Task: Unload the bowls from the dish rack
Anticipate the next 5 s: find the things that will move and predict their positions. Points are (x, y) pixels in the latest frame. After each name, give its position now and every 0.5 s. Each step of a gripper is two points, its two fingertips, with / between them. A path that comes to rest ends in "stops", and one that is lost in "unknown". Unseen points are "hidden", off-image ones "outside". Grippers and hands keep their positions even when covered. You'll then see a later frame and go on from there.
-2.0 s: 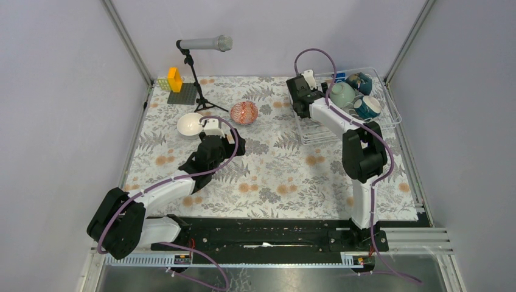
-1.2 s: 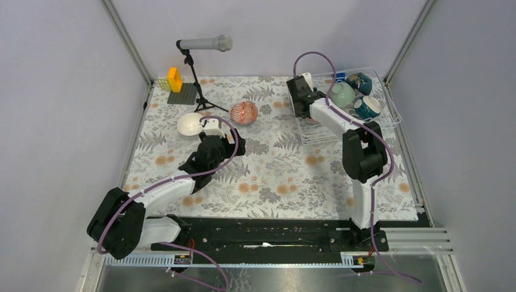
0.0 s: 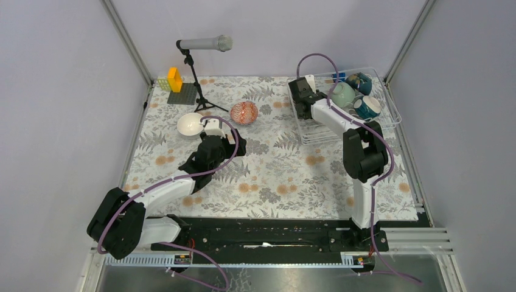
robot's left gripper: (225, 142)/(245, 140) (225, 142)/(245, 140) (225, 143)/(245, 141) (219, 143)/(240, 139) (203, 143)/(222, 132) (205, 142)/(225, 134) (207, 143)/(228, 136) (214, 142)/(235, 137) (228, 140)/(248, 140) (253, 136)/(272, 137) (278, 129)/(297, 128)
robot's right gripper: (307, 114)/(317, 113) (310, 119)/(318, 118) (317, 113)/(318, 113) (295, 105)/(295, 104) (253, 115)/(254, 114) (243, 116)/(243, 116) (239, 122)/(244, 114) (245, 121)/(252, 112) (267, 100)/(288, 92) (310, 108)/(332, 111) (329, 112)/(352, 121)

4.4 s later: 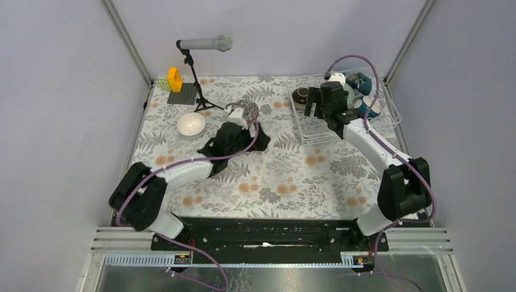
brown bowl with tan interior: (303, 98) (303, 98) (303, 98) (302, 98) (296, 104) (291, 111) stops
pale green bowl: (342, 95) (342, 95) (342, 95) (340, 95) (334, 105) hidden hidden hidden (329, 115) stops
white wire dish rack: (343, 105) (343, 105) (343, 105) (341, 106) (336, 116) (330, 124) (327, 127) stops
dark blue bowl: (360, 82) (360, 82) (360, 82) (359, 83) (355, 95) (352, 102) stops
teal and white bowl: (367, 107) hidden hidden hidden (360, 121) hidden (355, 132) stops
robot's left gripper: (251, 137)/(270, 138) (277, 130)/(296, 129) (284, 124)/(303, 122) (298, 123)/(299, 123) (285, 129)/(285, 129) (277, 140)/(279, 140) (277, 151)/(287, 152) (262, 147)/(276, 149) (241, 153)/(258, 153) (237, 154)/(255, 154) (237, 155)/(254, 155)
robot's right gripper: (309, 107)/(330, 110) (328, 112)/(351, 120) (332, 114)/(354, 124) (331, 115)/(353, 125) (322, 118)/(343, 126) (311, 115)/(332, 122) (295, 116)/(313, 124) (289, 107)/(306, 117) stops

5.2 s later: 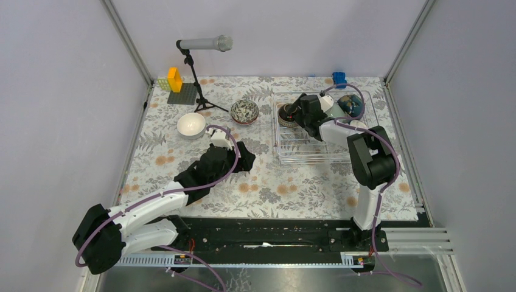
brown bowl with tan interior: (289, 115) (289, 115) (289, 115) (289, 115) (297, 118) (304, 123) hidden (293, 131) (293, 131) (296, 129) (299, 121)
robot's right gripper: (289, 109)/(304, 122) (289, 108)/(301, 122) (290, 107)/(301, 122) (294, 108)/(303, 120) (299, 108)/(312, 116) (299, 122)/(317, 121) (288, 126)/(309, 120) (284, 129)/(300, 124) (308, 124)/(321, 125) (307, 131)/(307, 131) (317, 118)/(318, 118)

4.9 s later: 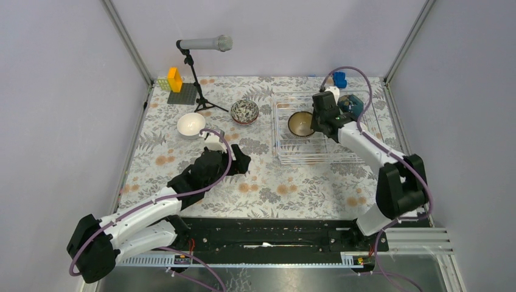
brown bowl with tan interior: (302, 123) (279, 124) (251, 129) (225, 134) (224, 129) stops
robot's left gripper: (232, 158)/(250, 157) (227, 154)/(245, 153) (204, 148)/(224, 144) (200, 152)/(220, 147) (201, 155)/(221, 149) (203, 154)/(223, 149) (206, 155)/(225, 150) (208, 157)/(229, 152) (230, 160)/(251, 161) (237, 156)/(257, 160) (238, 157)/(257, 161)
robot's right gripper: (316, 124)/(317, 124) (294, 113)/(295, 113) (251, 131)/(251, 130) (236, 129)/(236, 129) (234, 127)/(236, 126) (226, 126)/(237, 123) (241, 117)/(262, 110) (297, 114)/(321, 115) (329, 114)/(350, 125) (327, 110)/(345, 120) (327, 107)/(346, 117)

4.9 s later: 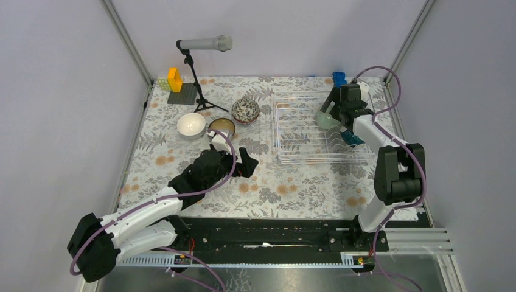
robot's left gripper: (238, 157)/(257, 161) (237, 157)/(257, 161) (237, 157)/(257, 160) (237, 157)/(257, 160) (237, 157)/(257, 161) (238, 157)/(257, 161) (238, 158)/(258, 162) (238, 156)/(258, 160) (237, 157)/(257, 160) (233, 156)/(253, 158) (225, 156)/(246, 155)
robot's right gripper: (326, 107)/(345, 117) (326, 106)/(345, 115) (327, 107)/(343, 114) (322, 106)/(337, 113) (315, 107)/(333, 106) (312, 113)/(327, 107) (303, 118)/(322, 110) (300, 122)/(311, 118) (301, 122)/(310, 118) (303, 126)/(303, 126) (304, 124)/(304, 124)

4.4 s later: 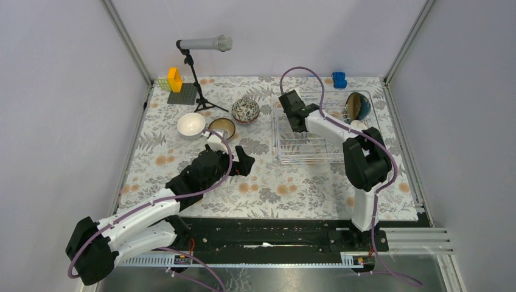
robot's left gripper: (234, 156)/(254, 158) (227, 155)/(248, 156) (207, 157)/(228, 150) (196, 159)/(215, 149) (194, 161)/(213, 151) (194, 162)/(213, 151) (192, 164)/(210, 152) (196, 163)/(216, 153) (223, 161)/(243, 160) (239, 157)/(258, 157) (240, 152)/(258, 154)
robot's right gripper: (302, 126)/(304, 125) (303, 124)/(303, 124) (286, 120)/(286, 120) (260, 125)/(260, 125) (244, 142)/(244, 142) (247, 143)/(248, 142) (240, 141)/(246, 135) (247, 136)/(253, 130) (297, 113)/(307, 111) (343, 107)/(364, 112) (351, 102)/(366, 104)

